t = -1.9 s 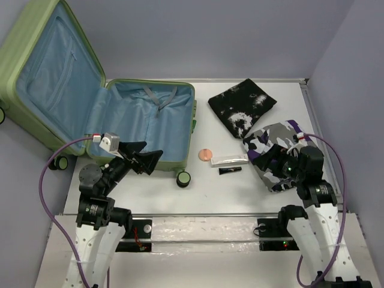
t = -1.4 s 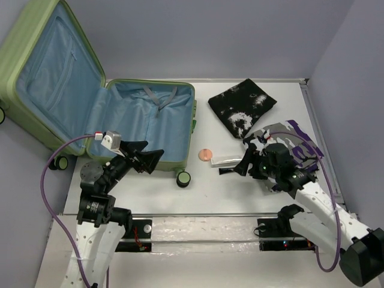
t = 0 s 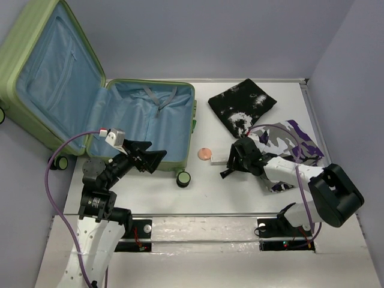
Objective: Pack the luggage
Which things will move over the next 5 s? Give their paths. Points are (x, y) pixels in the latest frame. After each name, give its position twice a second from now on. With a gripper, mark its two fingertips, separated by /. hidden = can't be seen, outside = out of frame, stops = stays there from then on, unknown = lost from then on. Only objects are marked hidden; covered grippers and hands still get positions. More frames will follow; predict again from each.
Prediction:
small black tube: (230, 171) (231, 175) (233, 178) (229, 178) (229, 178) (230, 178) (230, 180) (223, 175) (154, 124) (140, 141) (140, 141)
robot's left gripper: (151, 142)/(166, 150) (151, 142)/(165, 150) (151, 142)/(165, 150) (151, 142)/(165, 151) (150, 142)/(165, 151) (150, 142)/(165, 151) (150, 142)/(165, 151) (149, 141)/(164, 150) (143, 142)/(159, 147) (155, 138)/(169, 142) (213, 144)/(229, 156)
robot's right gripper: (229, 163)/(241, 166) (238, 166)/(242, 166) (235, 172)/(244, 173) (228, 172)/(242, 171) (225, 182)/(241, 182) (222, 173)/(237, 175) (225, 175)/(232, 175) (224, 173)/(225, 173) (151, 119)/(162, 118) (204, 134)/(215, 134) (254, 135)/(265, 139)

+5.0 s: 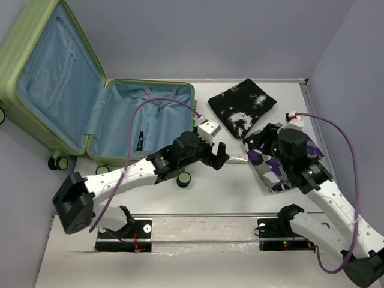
long white box: (229, 158) (229, 158) (229, 158) (219, 141) (163, 132) (148, 136) stops
round peach powder puff: hidden hidden hidden (204, 153) (204, 153) (204, 153) (203, 153) (207, 138) (149, 147) (140, 149) (140, 149)
robot's left gripper: (213, 144)/(229, 156) (231, 145)/(241, 161) (234, 148)/(241, 163) (233, 148)/(235, 152) (152, 98)/(161, 97) (134, 104)/(153, 98) (129, 125)/(149, 129) (130, 138)/(150, 144) stops
robot's right gripper: (254, 135)/(265, 139) (268, 132)/(282, 136) (263, 136)/(277, 140) (263, 138)/(276, 141) (237, 145)/(249, 145) (207, 155)/(219, 153) (202, 154)/(211, 152) (210, 142)/(210, 142) (163, 127)/(176, 123) (203, 128)/(210, 128) (198, 138)/(204, 140)

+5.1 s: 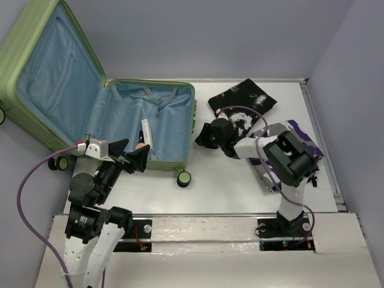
small green tube: (194, 126) (194, 126) (194, 127) (200, 130) (205, 130) hidden (160, 130) hidden (154, 146) stops
robot's left gripper: (128, 138)/(149, 144) (130, 138)/(150, 144) (130, 138)/(150, 144) (130, 139)/(150, 144) (129, 139)/(149, 145) (129, 139)/(149, 145) (132, 138)/(152, 142) (162, 139)/(177, 143) (231, 157)/(249, 163) (243, 155)/(260, 158) (250, 144)/(265, 143)
robot's right gripper: (197, 139)/(204, 140) (192, 126)/(197, 129) (194, 125)/(197, 126) (201, 128)/(205, 129) (203, 129)/(210, 129) (218, 136)/(221, 136) (179, 111)/(185, 110) (206, 102)/(222, 103) (259, 104)/(279, 108) (264, 117)/(284, 121) (259, 126)/(278, 131)

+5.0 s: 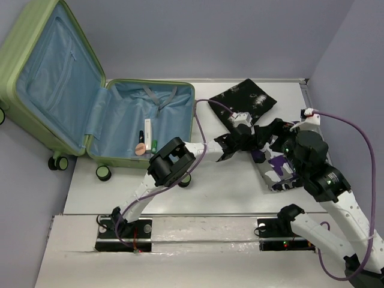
purple camouflage garment: (284, 155) (266, 165) (248, 170) (244, 171) (242, 171) (241, 169) (238, 165) (239, 161) (232, 141) (194, 119) (143, 121)
robot's left gripper: (250, 144)/(265, 143) (239, 156)/(239, 156) (212, 164)/(212, 164) (209, 165)/(209, 165) (213, 157)/(213, 157) (216, 153)/(216, 153) (214, 150)/(214, 150) (217, 148)/(217, 148) (223, 131)/(223, 131) (144, 94)/(146, 93) (95, 121)/(110, 106)
robot's right gripper: (259, 126)/(278, 131) (279, 132)/(296, 144) (276, 153)/(289, 167) (266, 161)/(280, 176) (256, 175)/(273, 186) (253, 178)/(265, 188) (248, 177)/(256, 186) (251, 174)/(254, 176) (253, 155)/(255, 157) (196, 112)/(198, 113) (166, 117)/(182, 118)

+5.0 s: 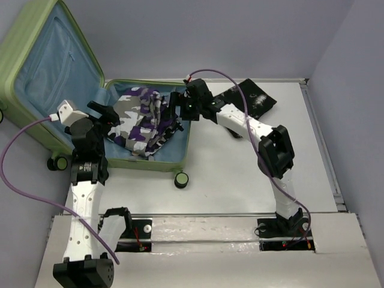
black and white tie-dye garment: (242, 107) (242, 107) (242, 107) (241, 106) (249, 119) (250, 127) (251, 128) (252, 129) (252, 129) (240, 120) (175, 98)
robot's left gripper: (95, 121)/(110, 106) (166, 126)/(183, 123) (204, 128)/(223, 130) (216, 122)/(235, 124) (216, 113)/(234, 113) (215, 115)/(232, 114) (220, 121)/(231, 121) (227, 121)/(228, 121) (229, 121)/(231, 121) (222, 103)/(224, 103) (128, 89)/(140, 85)
robot's right gripper: (166, 117)/(182, 118) (248, 99)/(262, 109) (263, 109)/(272, 122) (260, 105)/(261, 109) (269, 117)/(270, 119) (271, 127)/(273, 129) (272, 127)/(273, 129) (273, 126)/(274, 128) (273, 127)/(274, 129) (267, 116)/(268, 118) (193, 89)/(196, 92)

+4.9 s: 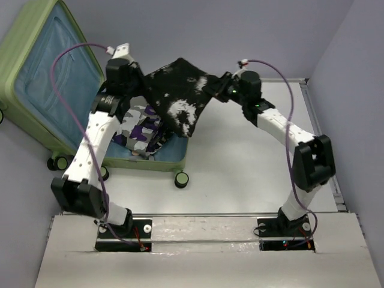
green hard-shell suitcase: (94, 97) (94, 97) (94, 97) (94, 97) (109, 99) (129, 108) (142, 118) (142, 118) (142, 118) (174, 123) (196, 126)
black and white tie-dye garment: (179, 95) (154, 120) (149, 125) (149, 125) (150, 125) (149, 125) hidden hidden hidden hidden hidden
robot's left gripper: (145, 83)/(149, 82) (80, 119)/(101, 106) (41, 151)/(59, 132) (38, 128)/(43, 123) (46, 121)/(46, 121) (129, 122)/(153, 126) (116, 90)/(120, 90) (84, 96)/(84, 96) (88, 101)/(88, 101) (122, 120)/(122, 120) (154, 147)/(154, 147)
robot's right gripper: (205, 89)/(207, 90) (168, 105)/(181, 108) (181, 99)/(196, 99) (187, 115)/(201, 113) (198, 109)/(212, 109) (202, 111)/(217, 112) (220, 115)/(220, 115) (215, 119)/(215, 119) (214, 121)/(214, 121) (228, 116)/(228, 116) (226, 93)/(227, 93)

